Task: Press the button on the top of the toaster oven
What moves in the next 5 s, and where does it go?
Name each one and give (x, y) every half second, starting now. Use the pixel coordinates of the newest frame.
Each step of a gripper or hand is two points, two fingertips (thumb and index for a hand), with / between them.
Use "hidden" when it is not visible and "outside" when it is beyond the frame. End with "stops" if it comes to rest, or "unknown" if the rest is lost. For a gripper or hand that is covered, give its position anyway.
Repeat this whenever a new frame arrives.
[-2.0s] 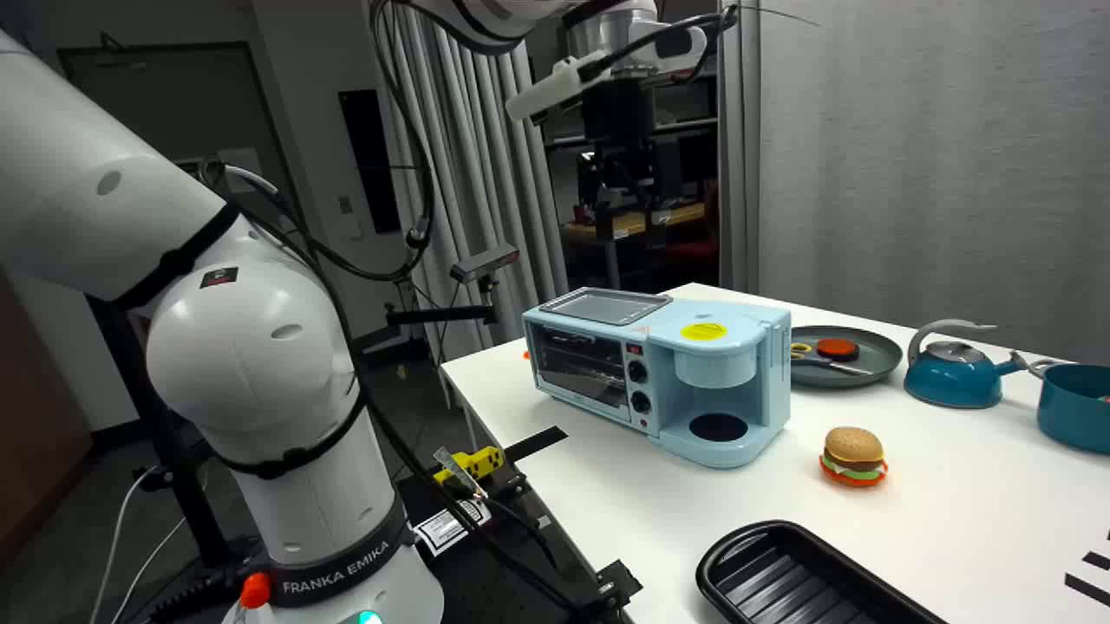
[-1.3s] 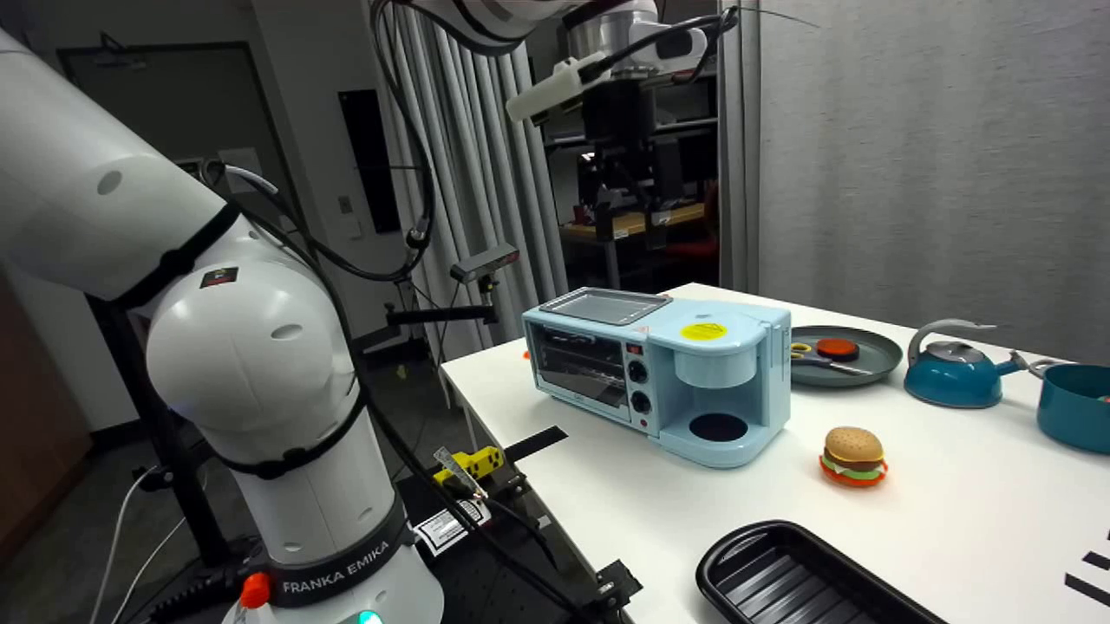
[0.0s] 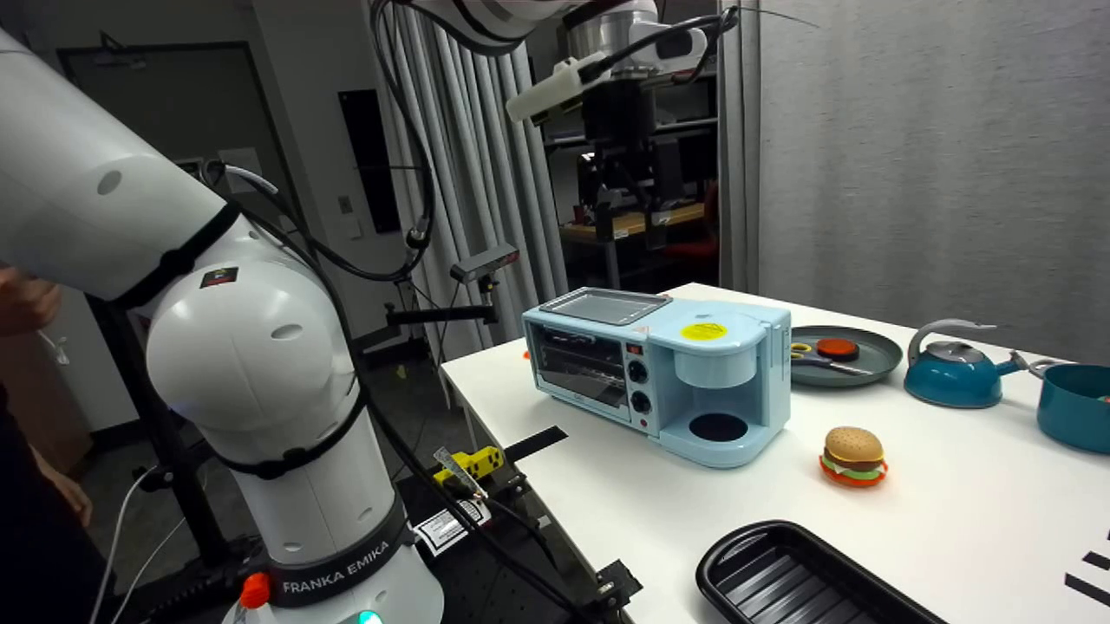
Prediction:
white VR controller: hidden hidden hidden hidden hidden hidden hidden (78, 259) (40, 257) (53, 263) (66, 269)
human hand on the right: (21, 267)/(57, 286) (85, 255)/(113, 268) (148, 261)/(172, 272) (191, 279)/(215, 291) (210, 290)/(234, 303) (215, 295)/(239, 309) (193, 277)/(215, 288) (115, 241)/(155, 249) (57, 232)/(122, 240) (68, 249)/(127, 252) (80, 265)/(132, 263)
gripper: (658, 245)/(610, 241) (658, 253)/(610, 248) (663, 257)/(614, 255) (680, 253)/(631, 252) (709, 261)/(658, 259) (725, 277)/(674, 273) (725, 287)/(674, 283) (725, 289)/(674, 284) (722, 289)/(671, 285) (707, 297)/(678, 294) (701, 303)/(700, 303)

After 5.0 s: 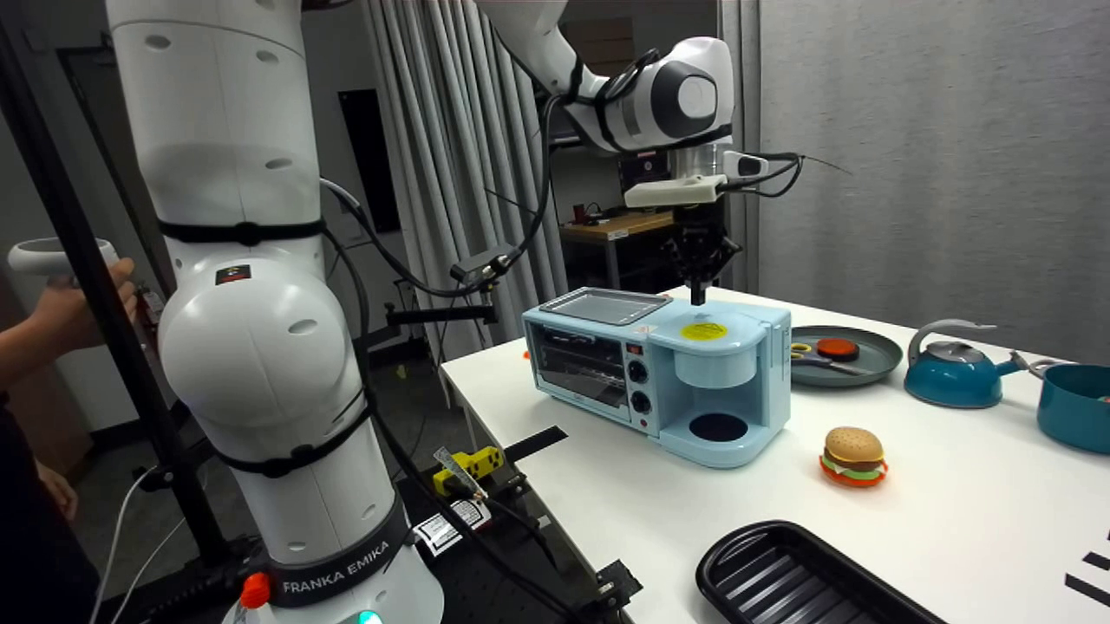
light blue coffee filter basket: (715, 366) (715, 366) (717, 367) (722, 370) (735, 373) (747, 376) stops
white VR controller: (66, 269) (80, 284) (88, 313) (88, 363) (74, 364) (42, 315) (17, 277) hidden hidden hidden hidden
human hand on the right: (80, 265)/(132, 263) (95, 281)/(142, 276) (105, 307)/(145, 310) (108, 346)/(138, 373) (95, 342)/(122, 378) (56, 294)/(92, 321) (12, 247)/(45, 258) (0, 236)/(14, 239) outside outside outside
human hand on the left: (73, 494)/(71, 523) (73, 489)/(70, 517) (74, 480)/(69, 509) (75, 467)/(69, 499) (74, 470)/(65, 501) (71, 484)/(61, 512) (72, 492)/(67, 520) (79, 492)/(73, 521) (82, 491)/(76, 518) (78, 493)/(72, 522) (69, 498)/(62, 529)
gripper: (701, 303)/(700, 303) (701, 308)/(700, 308) (702, 312)/(702, 312) (703, 312)/(702, 312) (702, 315)/(702, 314) (702, 314)/(701, 314) (688, 315)/(687, 314) (675, 304)/(675, 304) (681, 278)/(680, 278) (692, 266)/(665, 269) (697, 255)/(645, 262)

